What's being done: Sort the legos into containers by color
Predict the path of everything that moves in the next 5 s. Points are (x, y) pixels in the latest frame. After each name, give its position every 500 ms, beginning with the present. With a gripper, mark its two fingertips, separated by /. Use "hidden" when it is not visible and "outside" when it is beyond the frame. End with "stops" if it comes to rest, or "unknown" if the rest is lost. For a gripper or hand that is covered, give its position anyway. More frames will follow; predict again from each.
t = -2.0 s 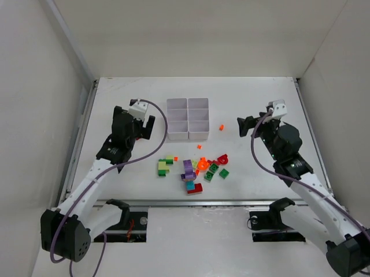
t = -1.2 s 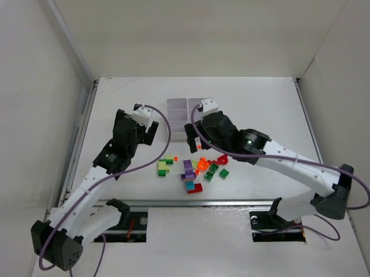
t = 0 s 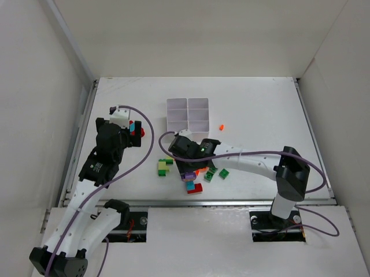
purple curved brick: hidden hidden hidden hidden (187, 119) (181, 119) (181, 119) (183, 118) (190, 123) (197, 127) hidden
plain purple brick: (189, 171) (188, 163) (187, 147) (187, 132) (184, 122) (177, 121) (176, 124) (174, 139) (172, 136) (170, 134) (171, 129)
long teal brick: hidden hidden hidden hidden (182, 127) (176, 126) (174, 129) (170, 143) (168, 141) (166, 138) (168, 134)
purple brick with orange print: (188, 177) (188, 166) (187, 153) (186, 140) (182, 132) (176, 132) (174, 135) (168, 146) (166, 143) (164, 141) (167, 137)
square teal brick: (190, 185) (191, 174) (191, 159) (190, 144) (187, 135) (181, 135) (179, 137) (173, 147) (171, 145) (169, 143) (172, 138)
red stepped brick: (195, 189) (196, 176) (193, 162) (191, 148) (186, 139) (180, 139) (178, 140) (171, 151) (169, 149) (167, 147) (170, 142)
robot's left gripper: (111, 128)/(136, 130) (119, 127)/(143, 133) (157, 120)/(170, 142) (180, 105)/(185, 129) (178, 108)/(182, 128) (177, 116)/(179, 133) (177, 123)/(177, 130) (170, 136)/(172, 142) (167, 133)/(169, 139) (166, 131)/(168, 136) (168, 128)/(170, 133)
robot's right gripper: (182, 170)/(193, 165) (185, 156)/(192, 154) (189, 121)/(193, 115) (191, 123)/(192, 116) (185, 126)/(185, 119) (178, 128)/(178, 121) (177, 128)/(177, 121) (184, 123)/(186, 117) (198, 123)/(201, 116) (198, 130)/(201, 120) (196, 127)/(199, 115)

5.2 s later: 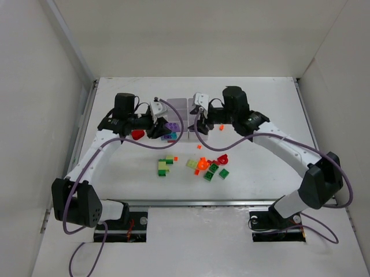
plain purple brick: (172, 127) (173, 126) (172, 127) (171, 128) (171, 128) (172, 127) (173, 127) (181, 121) (193, 117) (197, 125) hidden
robot's left gripper: (170, 125)/(171, 131) (171, 122)/(172, 129) (172, 124)/(173, 131) (170, 118)/(174, 139) (166, 121)/(169, 143) (166, 123)/(169, 144) (167, 128)/(169, 141) (167, 133)/(169, 145) (164, 130)/(168, 142) stops
robot's right gripper: (187, 128)/(189, 114) (178, 135)/(177, 122) (175, 132)/(175, 124) (174, 133)/(174, 126) (174, 133)/(174, 126) (175, 133)/(175, 126) (176, 132)/(176, 125) (186, 123)/(187, 116) (197, 121)/(200, 114) (201, 130)/(203, 124) (196, 131)/(199, 115)

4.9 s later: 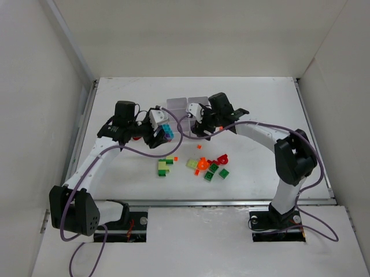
long teal brick: (168, 131) (169, 132) (170, 132) (173, 127) (175, 123) (178, 121) (180, 125) hidden (182, 129) hidden hidden
purple brick with orange print: (165, 136) (167, 137) (168, 138) (167, 140) (166, 141) (165, 141) (163, 140) (164, 136) (167, 129) stops
square teal brick: hidden (175, 140) (174, 140) (173, 142) (172, 145) (170, 145) (169, 144) (171, 140) (174, 133) (176, 132) hidden
red stepped brick: hidden (173, 143) (173, 143) (172, 145) (171, 148) (169, 149) (168, 148) (170, 142) (173, 131) hidden (147, 154)
robot's left gripper: (163, 128)/(168, 139) (168, 129)/(171, 141) (168, 130)/(171, 143) (168, 129)/(171, 141) (168, 131)/(171, 143) (164, 138)/(167, 150) (162, 137)/(166, 149) (162, 137)/(166, 149) (167, 126)/(171, 138) stops
robot's right gripper: (197, 135)/(201, 120) (179, 131)/(179, 112) (171, 134)/(169, 118) (167, 134)/(166, 126) (169, 132)/(168, 125) (174, 123)/(175, 116) (176, 129)/(178, 123) (176, 130)/(179, 117) (176, 137)/(174, 120) (170, 137)/(169, 128) (170, 136)/(169, 129)

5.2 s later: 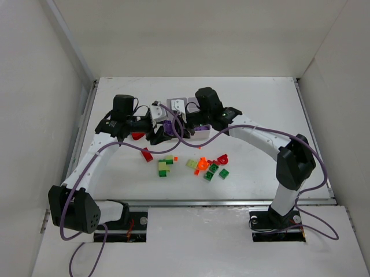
purple brick with orange print: (168, 127) (168, 125) (167, 125) (162, 123) (158, 121) (161, 122) (167, 121) (171, 118) (182, 116) (198, 115) hidden
square teal brick: hidden (177, 133) (183, 129) (185, 122) (178, 124) (176, 128) stops
robot's left gripper: (169, 124)/(172, 136) (170, 122)/(173, 134) (166, 123)/(171, 134) (158, 119)/(167, 128) (154, 118)/(164, 125) (156, 118)/(165, 126) (166, 112)/(171, 125) (170, 113)/(174, 127) (165, 109)/(174, 130) (156, 127)/(160, 145) (155, 140)/(152, 159)
robot's right gripper: (170, 136)/(170, 129) (175, 142)/(175, 135) (188, 132)/(190, 126) (188, 127)/(189, 121) (181, 129)/(182, 121) (179, 127)/(182, 115) (172, 114)/(175, 104) (169, 119)/(169, 117) (177, 120)/(178, 117) (196, 119)/(197, 115) (196, 128)/(198, 117)

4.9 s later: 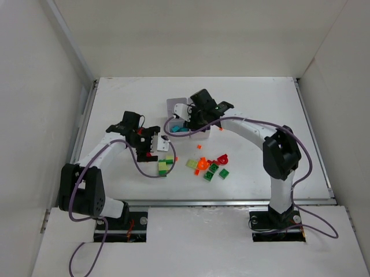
red stepped brick: (147, 154) hidden hidden (170, 116) (180, 111) hidden hidden hidden hidden hidden hidden
robot's left gripper: (155, 139)/(153, 158) (152, 150)/(143, 164) (150, 153)/(148, 158) (169, 115)/(171, 120) (177, 108)/(180, 113) (175, 105)/(181, 117) (147, 100)/(152, 111) (138, 128)/(136, 142) (135, 124)/(129, 138) (136, 122)/(130, 137) (140, 119)/(133, 136)
robot's right gripper: (196, 127)/(198, 117) (197, 124)/(199, 111) (198, 114)/(203, 101) (203, 109)/(211, 97) (206, 109)/(214, 99) (208, 108)/(216, 98) (207, 109)/(215, 98) (200, 112)/(207, 101) (197, 116)/(204, 105) (195, 114)/(201, 103) (194, 116)/(200, 105)

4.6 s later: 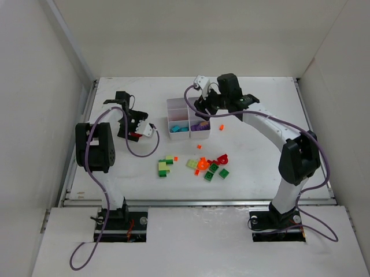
red and teal brick stack: (135, 130) (137, 131) (141, 133) (151, 138) (151, 139) (151, 139) (153, 141) (154, 140) (159, 116) (165, 107) (169, 108)
robot's left gripper: (137, 122)/(130, 137) (141, 120)/(134, 135) (147, 128)/(142, 142) (151, 127)/(150, 144) (151, 120)/(144, 138) (152, 128)/(144, 142) (149, 134)/(144, 143) (152, 132)/(149, 143) (150, 108)/(153, 120) (153, 102)/(159, 114) (154, 101)/(161, 113)
robot's right gripper: (195, 114)/(201, 103) (194, 117)/(200, 106) (194, 118)/(200, 107) (193, 118)/(199, 107) (192, 119)/(198, 108) (192, 120)/(198, 109) (193, 120)/(198, 109) (192, 120)/(199, 109) (185, 109)/(195, 100) (169, 107)/(179, 99) (166, 107)/(175, 101)

